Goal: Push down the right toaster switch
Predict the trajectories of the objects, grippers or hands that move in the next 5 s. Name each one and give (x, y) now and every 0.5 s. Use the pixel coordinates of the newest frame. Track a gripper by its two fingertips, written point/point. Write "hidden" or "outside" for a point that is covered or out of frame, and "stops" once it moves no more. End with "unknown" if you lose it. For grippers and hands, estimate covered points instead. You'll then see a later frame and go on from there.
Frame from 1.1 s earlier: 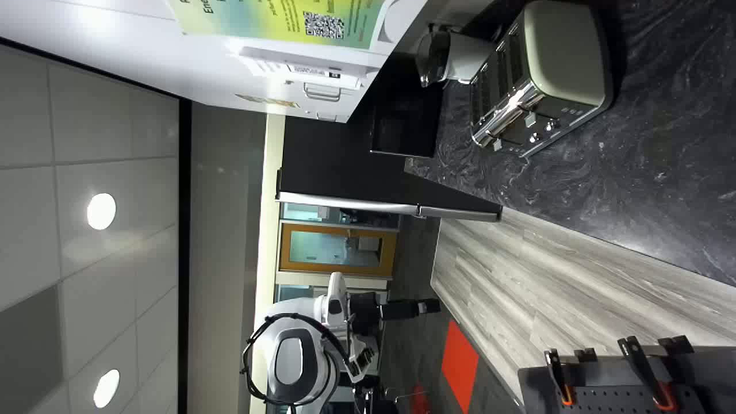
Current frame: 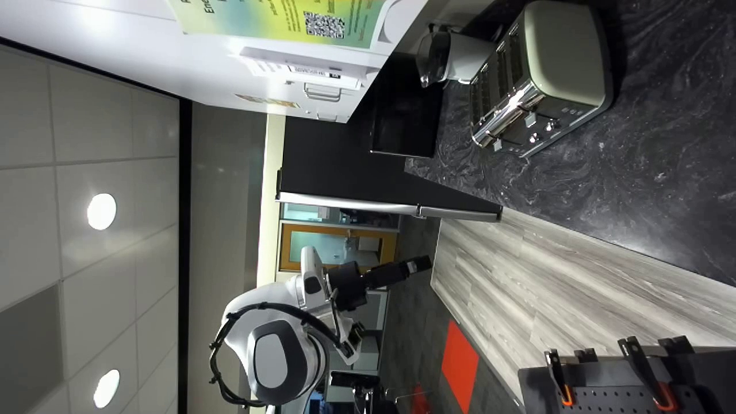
gripper: (427, 260)/(419, 262) (446, 197)/(433, 220) (462, 171)/(447, 201) (460, 156)/(447, 186) (491, 129)/(476, 159) (512, 132)/(494, 160) (510, 131)/(494, 153) (501, 128)/(497, 134) (513, 121)/(513, 121) (524, 120)/(523, 121) (537, 119)/(537, 120)

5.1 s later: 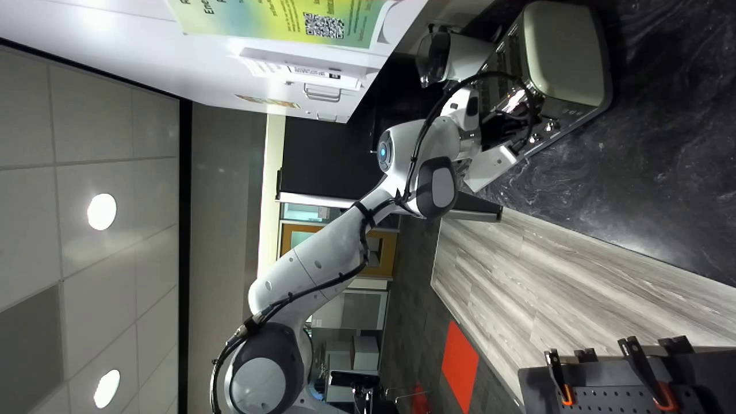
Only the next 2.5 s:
silver toaster lever: (536, 120) (546, 122) (553, 123) stops
gripper: (538, 119)/(538, 120) (542, 120)/(542, 121) (554, 122)/(554, 122) (557, 122)/(557, 123) (552, 121)/(551, 121) (514, 137)/(514, 138)

